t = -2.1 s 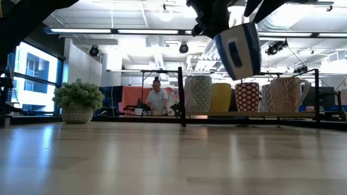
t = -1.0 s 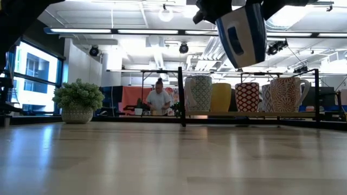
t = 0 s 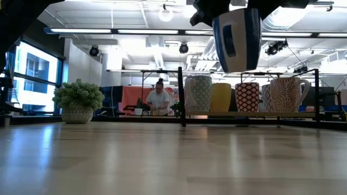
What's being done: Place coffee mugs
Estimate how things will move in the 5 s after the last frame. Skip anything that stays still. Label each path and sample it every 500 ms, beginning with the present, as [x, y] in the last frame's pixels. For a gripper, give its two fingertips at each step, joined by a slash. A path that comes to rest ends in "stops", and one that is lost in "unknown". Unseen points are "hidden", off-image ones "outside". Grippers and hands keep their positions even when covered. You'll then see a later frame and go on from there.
blue and white striped mug: [237, 40] [239, 38] [237, 31] [236, 27] [241, 38] [238, 52] [233, 62] [229, 72] [229, 80] [229, 88] [226, 91]
robot's left gripper: [231, 35]/[231, 35] [232, 33]/[233, 32] [234, 16]/[235, 15] [231, 16]/[232, 16] [206, 4]/[208, 2] [163, 17]/[164, 15] [136, 51]/[136, 50] [110, 73]/[110, 75] [95, 69]/[94, 71] [91, 67]/[90, 70] [87, 66]/[86, 69]
robot's right gripper: [246, 45]/[246, 45] [245, 44]/[246, 44] [243, 34]/[243, 34] [245, 35]/[245, 35] [249, 38]/[249, 38] [244, 51]/[244, 51] [237, 59]/[237, 59] [235, 70]/[235, 70] [232, 82]/[232, 82] [233, 84]/[233, 84] [230, 86]/[230, 86]

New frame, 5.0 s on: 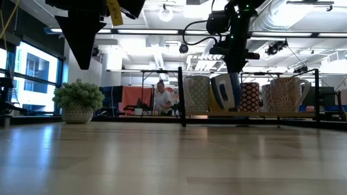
robot's left gripper: [87, 66]/[86, 69] [86, 66]/[85, 69] [87, 66]/[85, 69] [86, 66]/[85, 69] [86, 66]/[84, 69] [88, 45]/[87, 47] [88, 26]/[86, 20] [116, 5]/outside outside [175, 19]/[177, 8] [176, 22]/[178, 12]
robot's right gripper: [230, 86]/[230, 86] [232, 90]/[232, 90] [232, 90]/[232, 90] [231, 90]/[234, 90] [227, 85]/[232, 84] [240, 53]/[244, 53] [253, 16]/[253, 23] [282, 22]/[278, 33] [298, 38]/[292, 47] [311, 53]/[304, 61] [332, 69]/[325, 76]

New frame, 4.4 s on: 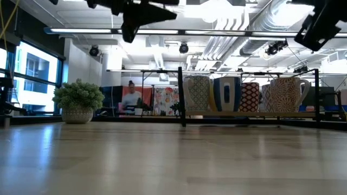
robot's left gripper: [177, 14]/[179, 3] [175, 21]/[177, 10] [186, 9]/outside outside outside outside outside outside outside outside outside
robot's right gripper: [312, 44]/[303, 53] [325, 69]/[318, 76] [342, 81]/[335, 86] [317, 81]/[313, 85] [326, 79]/[321, 83] [332, 80]/[325, 84] [338, 84]/[330, 88] [341, 83]/[333, 88] outside/[343, 88] outside/[339, 81] [324, 46]/[317, 55]

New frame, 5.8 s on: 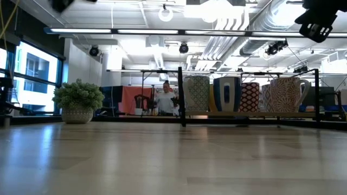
red and white striped mug: hidden hidden hidden hidden hidden hidden [339, 74] [314, 74] [271, 75] [262, 86] [260, 93]
robot's left gripper: outside [105, 7]/[103, 3] [133, 24]/[133, 21] [135, 24]/[135, 21] [134, 23]/[134, 20] [134, 23]/[134, 20] [134, 23]/[134, 20] [134, 24]/[134, 20] [134, 24]/[133, 21] [133, 22]/[132, 18] [133, 22]/[132, 18]
robot's right gripper: [301, 23]/[296, 34] [325, 55]/[321, 64] outside outside outside outside outside [294, 83]/[294, 83] [264, 84]/[264, 84] [262, 90]/[262, 90] [258, 102]/[258, 102]

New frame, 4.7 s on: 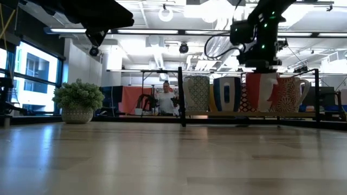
red and white striped mug: [262, 92] [259, 93] [257, 94] stops
robot's left gripper: [133, 22]/[132, 18] [133, 22]/[132, 18] [133, 22]/[132, 18] [133, 21]/[132, 17] [133, 21]/[132, 17] [133, 21]/[132, 17] [133, 21]/[132, 17] [133, 21]/[132, 17] [139, 7]/[138, 4] outside outside
robot's right gripper: [262, 97]/[262, 97] [256, 101]/[257, 101] [256, 102]/[257, 101] [259, 102]/[260, 102] [257, 102]/[258, 101] [256, 101]/[259, 100] [250, 92]/[253, 91] [249, 64]/[252, 66] outside [222, 24]/[221, 33] [227, 28]/[226, 37]

